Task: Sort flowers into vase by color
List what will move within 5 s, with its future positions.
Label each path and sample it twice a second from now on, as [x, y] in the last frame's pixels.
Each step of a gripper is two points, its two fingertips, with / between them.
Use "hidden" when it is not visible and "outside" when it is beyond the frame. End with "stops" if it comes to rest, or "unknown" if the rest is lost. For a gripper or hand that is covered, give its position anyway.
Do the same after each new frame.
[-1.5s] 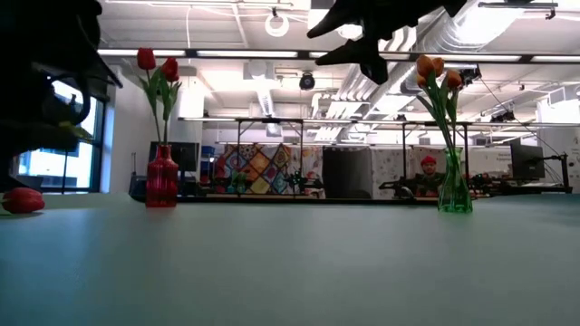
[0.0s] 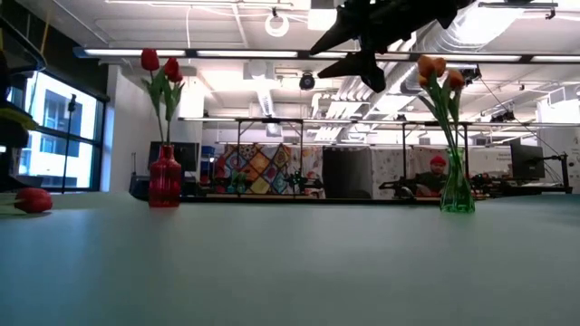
red tulip with green stem: [24, 202] [88, 150] [152, 99] [178, 90] [204, 81] [225, 73] [224, 73] [221, 71] [216, 68] [203, 67] [198, 71]
robot's left gripper: outside outside [175, 90]/[175, 90] [232, 65]/[232, 65] [237, 67]/[237, 67] [240, 64]/[240, 64] [238, 66]/[238, 66] [183, 80]/[192, 68] [148, 49]/[154, 37] [120, 82]/[126, 69] [121, 81]/[126, 68]
robot's right gripper: [311, 55]/[318, 75] [311, 55]/[318, 75] [280, 25]/[284, 53] [268, 0]/[271, 27] [270, 12]/[271, 18] [267, 18]/[269, 29] [269, 24]/[269, 25] [267, 25]/[267, 25] [224, 14]/[224, 14] [210, 14]/[210, 14] [214, 14]/[214, 14]

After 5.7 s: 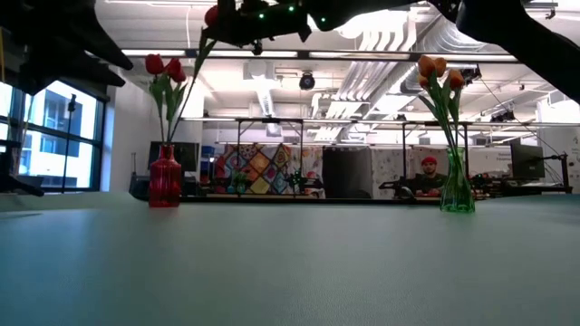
red tulip with green stem: [193, 81] [190, 91] [187, 101] [187, 103] [184, 110] stops
robot's left gripper: [126, 82]/[132, 69] [127, 81]/[134, 67] [130, 78]/[137, 65] [141, 71]/[148, 59] [148, 60]/[154, 47] [181, 42]/[185, 33] outside outside outside outside outside
robot's right gripper: [208, 33]/[208, 33] [196, 56]/[196, 56] [199, 54]/[204, 58] [196, 46]/[204, 57] [212, 34]/[221, 44] outside/[269, 4] outside outside outside outside outside

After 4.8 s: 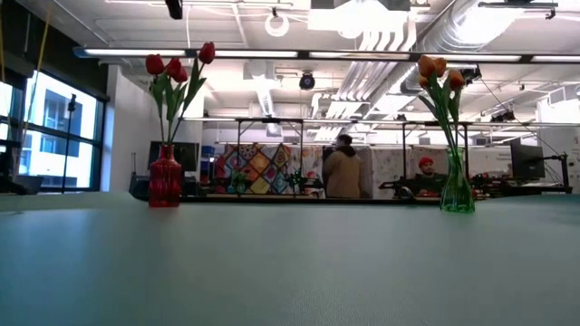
robot's left gripper: outside outside [243, 12]/[243, 12] [219, 43]/[219, 43] [192, 72]/[192, 72] [183, 71]/[183, 71] [164, 78]/[164, 78] [152, 82]/[152, 82] [150, 77]/[150, 77] [150, 82]/[150, 82] [149, 85]/[149, 85]
robot's right gripper: outside outside outside [433, 11]/[433, 11] [440, 47]/[440, 47] [449, 46]/[449, 46] [449, 51]/[449, 51] [452, 47]/[452, 47] [455, 47]/[455, 47] [453, 63]/[453, 63] [457, 64]/[457, 64]

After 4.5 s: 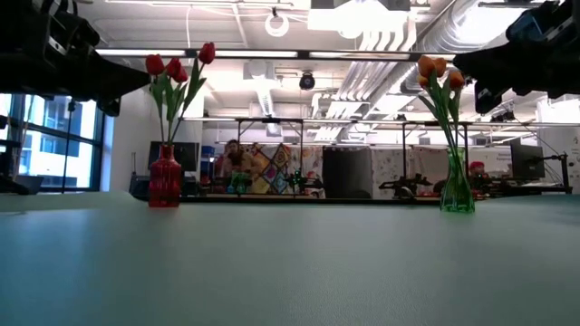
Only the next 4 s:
robot's right gripper: [453, 63]/[453, 63] [457, 64]/[457, 64] [457, 79]/[457, 79] stops

